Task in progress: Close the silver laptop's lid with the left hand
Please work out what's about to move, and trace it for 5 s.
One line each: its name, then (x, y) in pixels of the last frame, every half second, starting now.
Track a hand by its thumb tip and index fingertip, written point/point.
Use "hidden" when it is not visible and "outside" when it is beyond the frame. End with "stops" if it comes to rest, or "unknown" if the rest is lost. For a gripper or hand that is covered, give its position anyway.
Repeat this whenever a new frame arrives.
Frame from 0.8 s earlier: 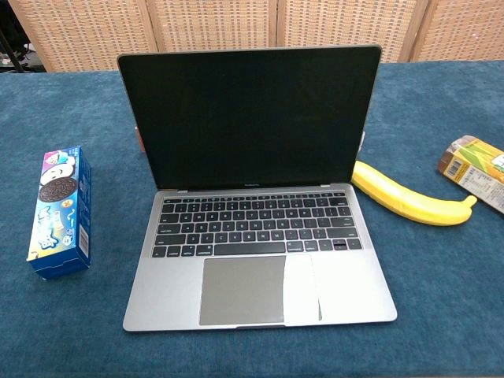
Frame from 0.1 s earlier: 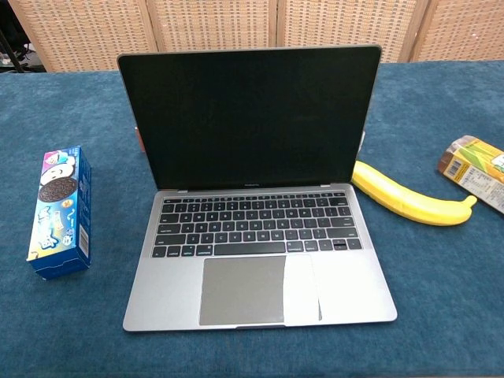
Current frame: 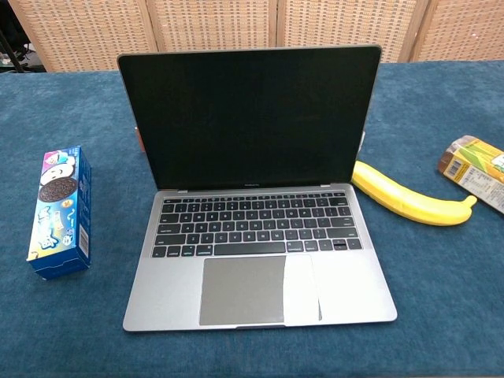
left robot hand: outside outside outside (29, 115)/(61, 30) (72, 97)/(107, 19) (100, 80)/(138, 10) (121, 75)/(160, 16) (137, 76)/(172, 31) (147, 79)/(178, 46) (149, 89)/(183, 54) (150, 103)/(187, 65)

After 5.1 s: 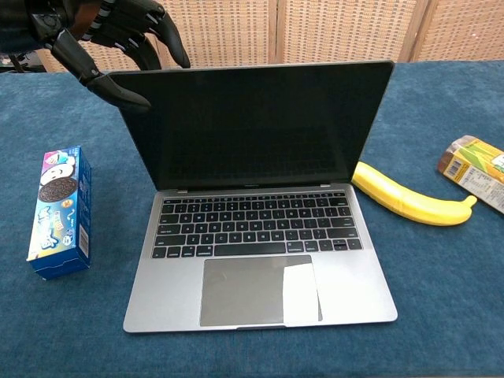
silver laptop: (255, 195) (255, 204) (256, 222) (257, 240) (258, 258) stops
left robot hand: (150, 106)/(187, 67) (152, 134)/(192, 89) (149, 169)/(195, 118) (140, 207)/(192, 149) (129, 255)/(188, 188) (118, 309)/(184, 234) (111, 343)/(176, 269) (102, 368)/(164, 297) (99, 374)/(161, 305) (96, 341)/(155, 269) (82, 200)/(133, 115)

